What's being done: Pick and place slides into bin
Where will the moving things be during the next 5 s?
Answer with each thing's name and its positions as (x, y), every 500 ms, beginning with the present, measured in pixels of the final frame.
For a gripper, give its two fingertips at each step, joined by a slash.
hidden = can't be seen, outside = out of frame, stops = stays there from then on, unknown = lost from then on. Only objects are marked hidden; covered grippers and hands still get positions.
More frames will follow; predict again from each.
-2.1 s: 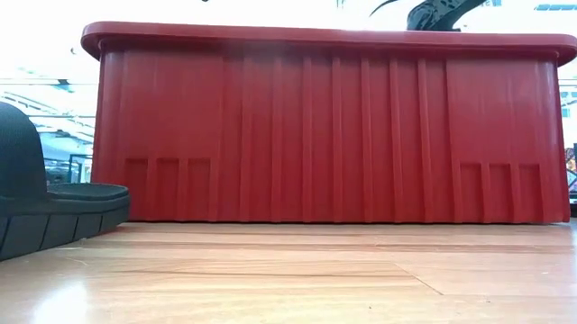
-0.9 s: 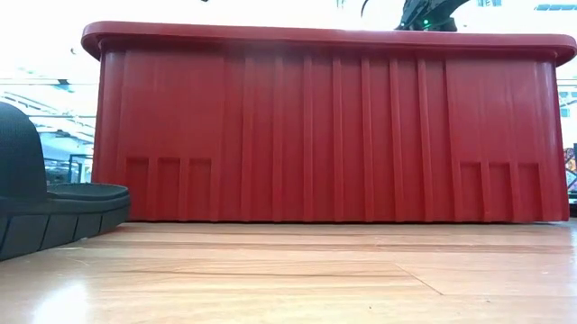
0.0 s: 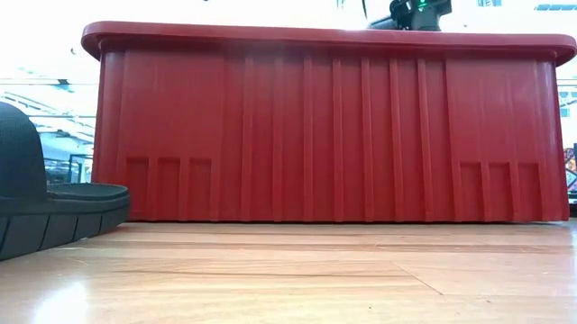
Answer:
left gripper: outside outside outside outside outside outside outside outside outside (25, 148)/(0, 151) (30, 166)/(0, 169)
right gripper: outside outside outside (388, 99)/(410, 99) (397, 70)/(419, 70) (398, 33)/(406, 32) outside outside outside outside outside

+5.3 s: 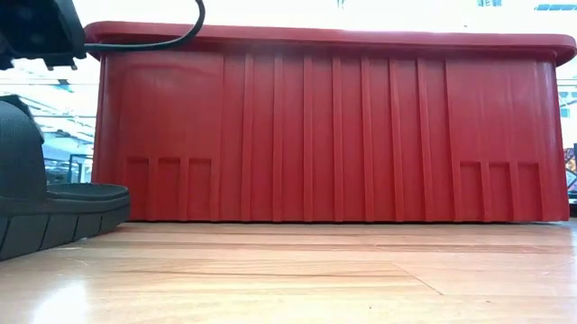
black slide sandal: (41, 191) (39, 166) hidden hidden (260, 11) (286, 11) (304, 5) (311, 5) (316, 8) (321, 11) (335, 13)
left gripper: (32, 176)/(0, 178) (15, 157)/(0, 159) outside outside outside outside outside outside outside outside outside

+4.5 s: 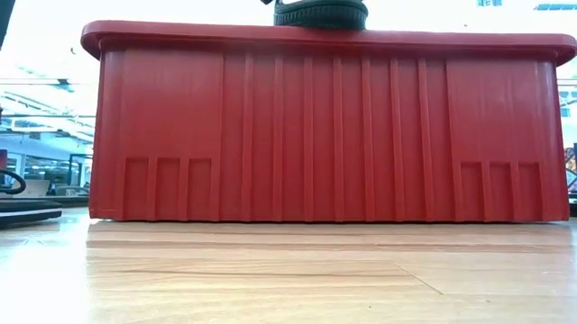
black slide sandal: (321, 11) (336, 13) hidden hidden (416, 4) hidden hidden hidden hidden hidden hidden
red plastic bin: (328, 124) (328, 124) (328, 124) (328, 124) (328, 124) (328, 124) (328, 124) (328, 124) (331, 124) (336, 123) (342, 122)

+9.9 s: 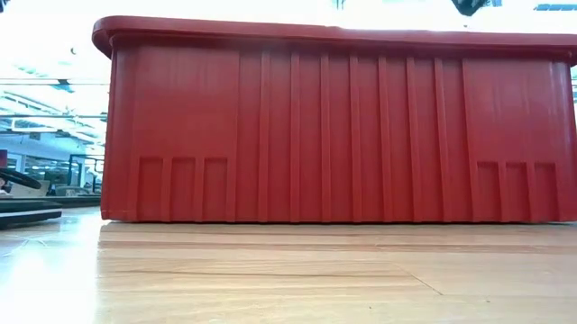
black slide with white stripe: (20, 213) (20, 213) (20, 213) (20, 213) (20, 213) (20, 213) (20, 213) (25, 193) (45, 113) hidden hidden

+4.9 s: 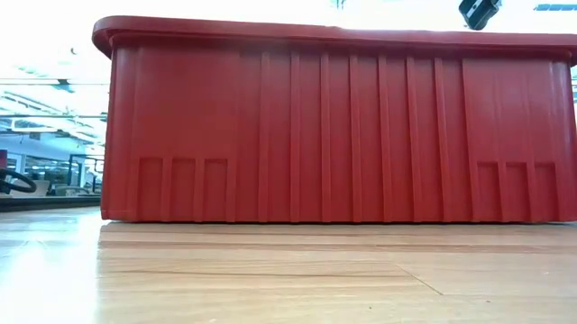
left gripper: outside outside (303, 26)/(291, 26) (309, 58)/(298, 58) (314, 91)/(304, 91) (316, 113)/(305, 113) (316, 118)/(305, 118) (319, 117)/(300, 117) (332, 101)/(298, 103) (335, 76)/(296, 79) (334, 79)/(296, 83)

